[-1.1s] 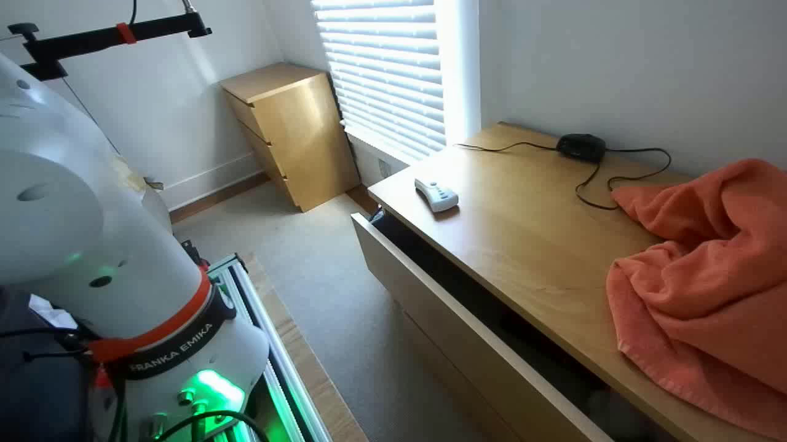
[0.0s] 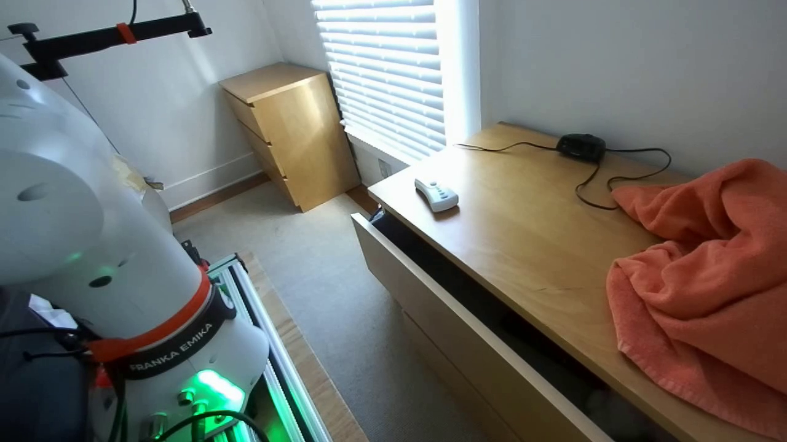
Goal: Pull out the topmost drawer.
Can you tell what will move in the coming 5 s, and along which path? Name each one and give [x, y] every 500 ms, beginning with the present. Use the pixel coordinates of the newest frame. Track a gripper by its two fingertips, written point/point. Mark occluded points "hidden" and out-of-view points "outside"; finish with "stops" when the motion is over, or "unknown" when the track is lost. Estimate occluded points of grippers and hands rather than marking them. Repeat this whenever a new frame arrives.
gripper: outside outside/[359, 4] [401, 62]/[391, 67] [408, 115]/[398, 112] [407, 124]/[397, 118] [411, 168]/[401, 156] [419, 236]/[410, 210] [429, 271]/[422, 238] [428, 279]/[423, 246] [430, 311]/[431, 271] [435, 334]/[444, 287]

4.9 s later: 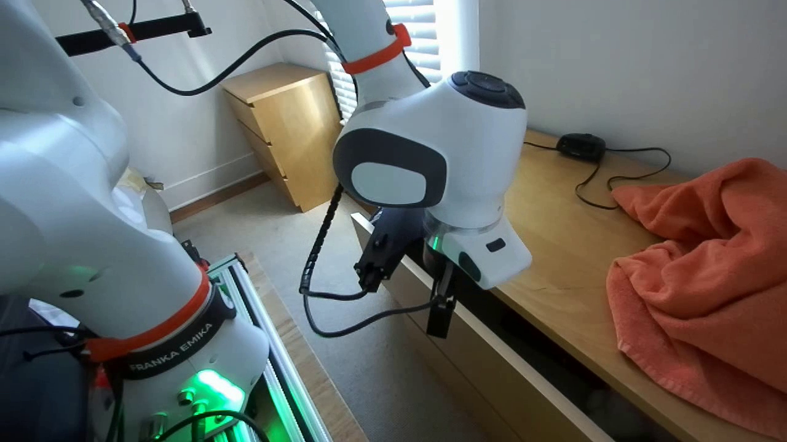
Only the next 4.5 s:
light wooden drawer: [477, 339] [477, 339] [477, 339] [476, 339] [473, 342] [464, 346] [458, 347] stops
gripper: [434, 332]/[441, 286] [428, 340]/[445, 293] [434, 348]/[454, 303] [442, 350]/[463, 306] [442, 372]/[463, 329] [430, 395]/[452, 353] [412, 410]/[439, 368] [426, 392]/[452, 348] [462, 347]/[468, 298] [478, 266]/[461, 226]

